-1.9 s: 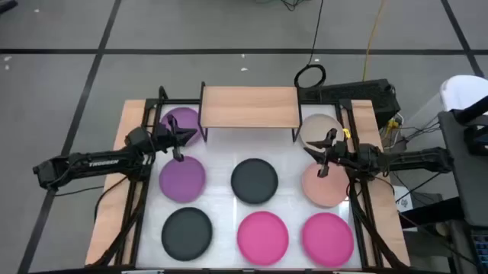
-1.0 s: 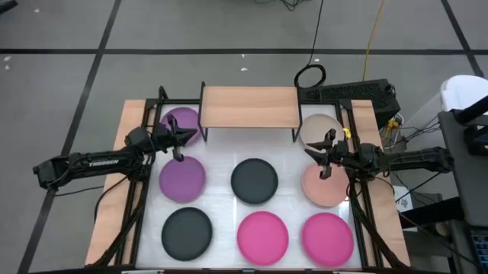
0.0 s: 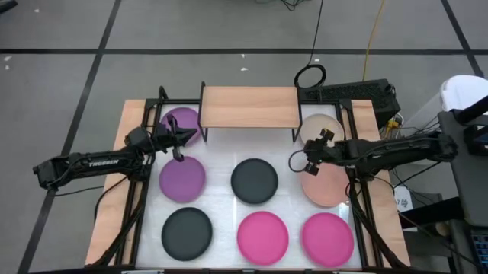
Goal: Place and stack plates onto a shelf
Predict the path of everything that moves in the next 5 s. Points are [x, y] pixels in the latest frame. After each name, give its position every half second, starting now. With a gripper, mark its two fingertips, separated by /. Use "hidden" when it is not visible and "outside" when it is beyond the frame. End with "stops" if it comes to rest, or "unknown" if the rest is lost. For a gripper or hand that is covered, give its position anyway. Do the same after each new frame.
beige plate: [321, 133] [321, 133] [321, 131] [325, 117] [306, 95] [280, 106] [274, 108] stops
robot's right gripper: [305, 150]/[308, 145] [308, 149]/[314, 141] [312, 148]/[313, 146] [315, 133]/[315, 133] [300, 110]/[300, 110] [275, 129]/[275, 129] [271, 130]/[271, 130] [269, 128]/[269, 128] [269, 124]/[269, 123] [268, 124]/[269, 123] [267, 128]/[267, 125]

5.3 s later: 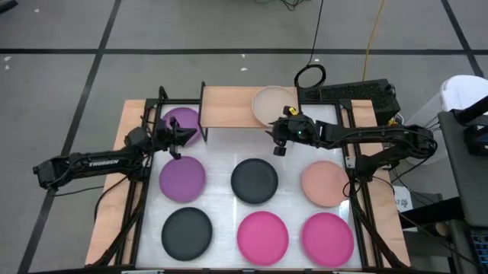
robot's right gripper: [266, 130]/[267, 123] [261, 130]/[264, 120] [276, 135]/[278, 126] [278, 127]/[280, 123] [272, 127]/[272, 127] [270, 128]/[270, 128] [269, 128]/[269, 126] [269, 129]/[270, 124] [274, 132]/[276, 126] [285, 156]/[285, 149] [295, 167]/[295, 160]

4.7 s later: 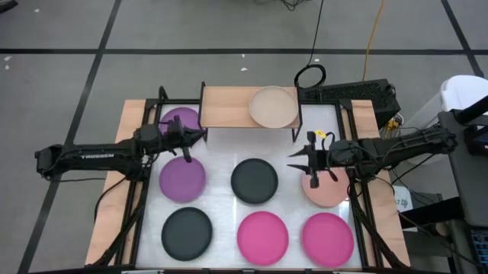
purple plate: [181, 126] [181, 126] [181, 126] [181, 126] [181, 126] [181, 126] [181, 126] [185, 109] [188, 92] [213, 90] [243, 93]
robot's left gripper: [207, 132]/[207, 132] [201, 132]/[201, 133] [198, 140]/[198, 140] [187, 141]/[190, 148] [184, 137]/[188, 145] [183, 138]/[187, 145] [181, 139]/[185, 145] [183, 137]/[183, 137] [190, 109]/[190, 109] [242, 110]/[242, 111] [268, 120]/[268, 121]
robot's right gripper: [288, 164]/[288, 157] [300, 167]/[299, 160] [304, 167]/[303, 160] [306, 166]/[305, 159] [315, 167]/[313, 160] [320, 165]/[319, 158] stops

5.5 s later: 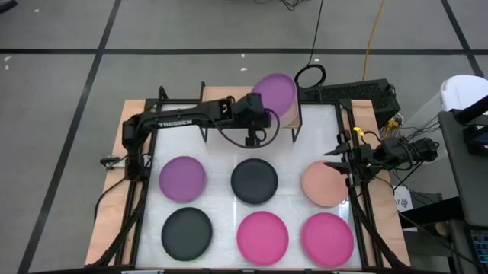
purple plate: [273, 96] [277, 100] [274, 106] stops
robot's left gripper: [267, 119]/[267, 119] [270, 121]/[270, 122] [268, 115]/[268, 121] [265, 117]/[265, 124] [251, 136]/[252, 142] [236, 147]/[237, 153] stops
robot's right gripper: [324, 163]/[322, 156] [324, 163]/[322, 156] [324, 163]/[322, 156] [323, 164]/[321, 157] [322, 165]/[320, 158] [311, 167]/[310, 160] [301, 175]/[301, 169] [304, 183]/[304, 177] [305, 188]/[306, 182] [307, 195]/[308, 190] [305, 195]/[306, 190]

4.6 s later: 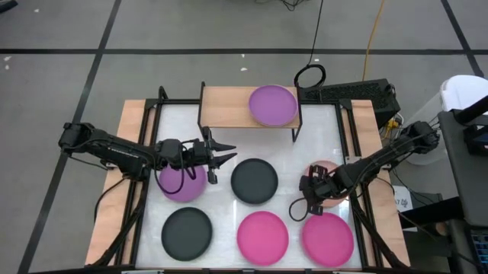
peach plate: [326, 183] [326, 183] [320, 175] [310, 172] [290, 161] [279, 136] [273, 102] [271, 95] [272, 100] stops
robot's right gripper: [306, 196]/[307, 190] [307, 195]/[308, 190] [309, 193]/[310, 191] [308, 191]/[308, 191] [293, 190]/[293, 190] [282, 134]/[282, 134] [268, 111]/[268, 111] [265, 117]/[265, 117] [270, 117]/[272, 110] [280, 120]/[282, 111] [286, 157]/[285, 147]

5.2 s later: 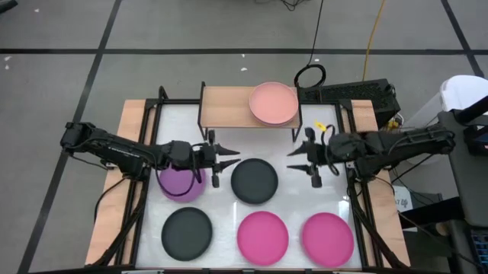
black plate: [254, 181] [254, 181] [254, 181] [256, 179] [260, 176] [261, 176] [262, 175] [262, 175] [262, 168] [262, 144] [268, 95]
robot's left gripper: [240, 154]/[241, 160] [254, 165]/[254, 171] [245, 196]/[243, 201] [242, 198]/[240, 203] [243, 192]/[241, 197] [243, 190]/[243, 190] [245, 191]/[244, 193] [248, 187]/[246, 192] [249, 182]/[249, 183] [252, 164]/[252, 164] [258, 116]/[258, 117]
robot's right gripper: [287, 165]/[286, 156] [298, 183]/[296, 174] [306, 186]/[304, 177] [307, 189]/[304, 179] [307, 186]/[304, 176] [307, 184]/[305, 174] stops

